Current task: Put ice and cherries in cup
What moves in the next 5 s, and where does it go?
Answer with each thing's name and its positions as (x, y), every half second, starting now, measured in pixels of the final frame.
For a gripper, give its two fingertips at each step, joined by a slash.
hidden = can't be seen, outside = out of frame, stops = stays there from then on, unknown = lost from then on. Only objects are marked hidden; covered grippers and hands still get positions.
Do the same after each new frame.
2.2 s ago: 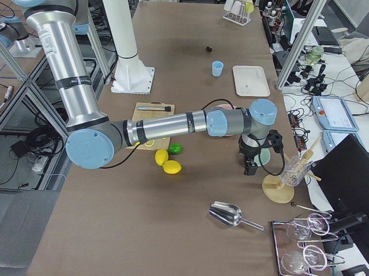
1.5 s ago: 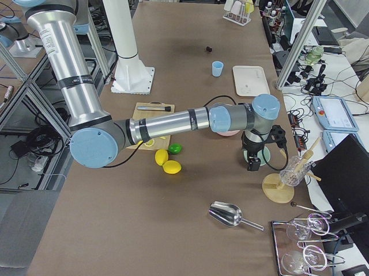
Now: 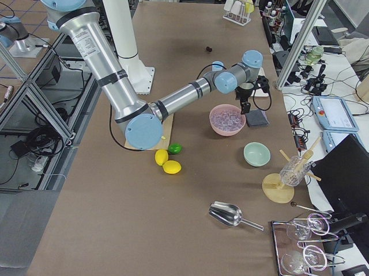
clear ice cube: (234, 124) (234, 124) (234, 124) (234, 124) (234, 124) (234, 123) (234, 121) (232, 106) (231, 90) (228, 78) (225, 69)
robot's right gripper: (237, 100)/(242, 114) (235, 105)/(240, 117) (231, 108)/(236, 120) (230, 112)/(235, 123) (229, 114)/(235, 125) (230, 118)/(233, 124) (231, 119)/(233, 123) (233, 115)/(235, 118) (230, 96)/(231, 99) (225, 70)/(225, 73) (217, 57)/(218, 60)

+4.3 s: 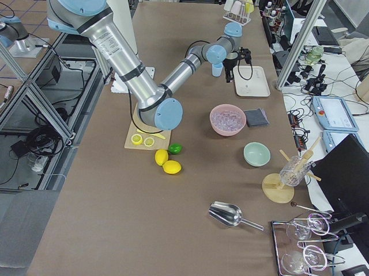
clear ice cube: (229, 81) (226, 72) (223, 64) (222, 61) (221, 63) hidden hidden hidden hidden hidden hidden
robot's right gripper: (227, 80)/(228, 83) (219, 59)/(219, 62) (220, 55)/(220, 58) (221, 59)/(221, 61) (219, 59)/(220, 65) (227, 52)/(229, 62) (239, 81)/(245, 91) (236, 105)/(244, 115) (231, 112)/(239, 123) (228, 113)/(236, 123) (228, 115)/(235, 125)

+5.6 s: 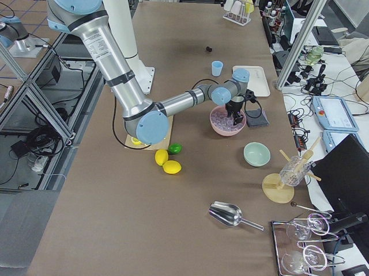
clear ice cube: (236, 124) (235, 122) (234, 119) (233, 101) (229, 72) (222, 55) (219, 63) hidden hidden hidden hidden
robot's right gripper: (229, 117)/(235, 125) (230, 119)/(233, 123) (231, 117)/(233, 120) (230, 99)/(232, 102) (227, 65)/(228, 67) (221, 54)/(222, 56) (218, 61)/(219, 63) (217, 60)/(218, 63) (224, 52)/(225, 61) (232, 75)/(233, 87) (229, 99)/(231, 111)

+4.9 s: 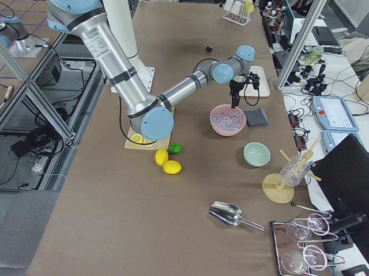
clear ice cube: (225, 124) (225, 124) (225, 124) (225, 124) (225, 123) (224, 122) (224, 118) (223, 95) (222, 79) (219, 70) (217, 64)
robot's right gripper: (231, 95)/(233, 107) (225, 108)/(228, 119) (223, 114)/(227, 124) (222, 116)/(225, 124) (221, 116)/(224, 124) (222, 120)/(223, 123) (223, 117)/(224, 120) (225, 98)/(226, 101) (220, 69)/(220, 72) (217, 60)/(217, 62) (216, 61)/(217, 63)

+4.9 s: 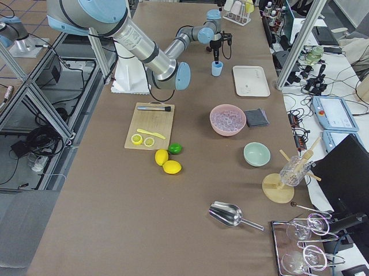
robot's left gripper: (222, 6)/(220, 11) (223, 6)/(220, 11) (224, 6)/(221, 11) (224, 6)/(222, 11) (226, 10)/(223, 14) (227, 14)/(224, 19) (224, 22)/(220, 27) (216, 34)/(213, 38) (211, 45)/(207, 50) stops
robot's right gripper: (217, 61)/(217, 64) (216, 61)/(216, 64) (216, 62)/(216, 66) (223, 58)/(223, 67) (231, 82)/(233, 93) (229, 116)/(232, 131) (221, 139)/(224, 156) (211, 151)/(216, 169) (211, 155)/(216, 173) (210, 158)/(214, 176) (209, 159)/(214, 177)

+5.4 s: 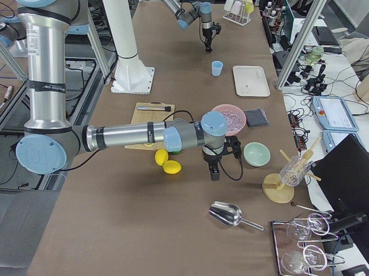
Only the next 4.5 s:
dark red cherries: (209, 49) (210, 48) (212, 51) (217, 59) hidden hidden hidden hidden hidden hidden
robot's left gripper: (209, 50)/(208, 52) (208, 49)/(208, 50) (211, 52)/(211, 53) (215, 62)/(215, 63) (217, 62)/(217, 63) (216, 53)/(214, 58) (220, 23)/(219, 28) outside/(216, 1) outside outside
robot's right gripper: (209, 160)/(214, 178) (209, 160)/(213, 179) (208, 162)/(212, 180) (206, 163)/(210, 182) (209, 161)/(213, 180) (211, 159)/(215, 178) (215, 156)/(220, 174) (215, 158)/(220, 176) stops

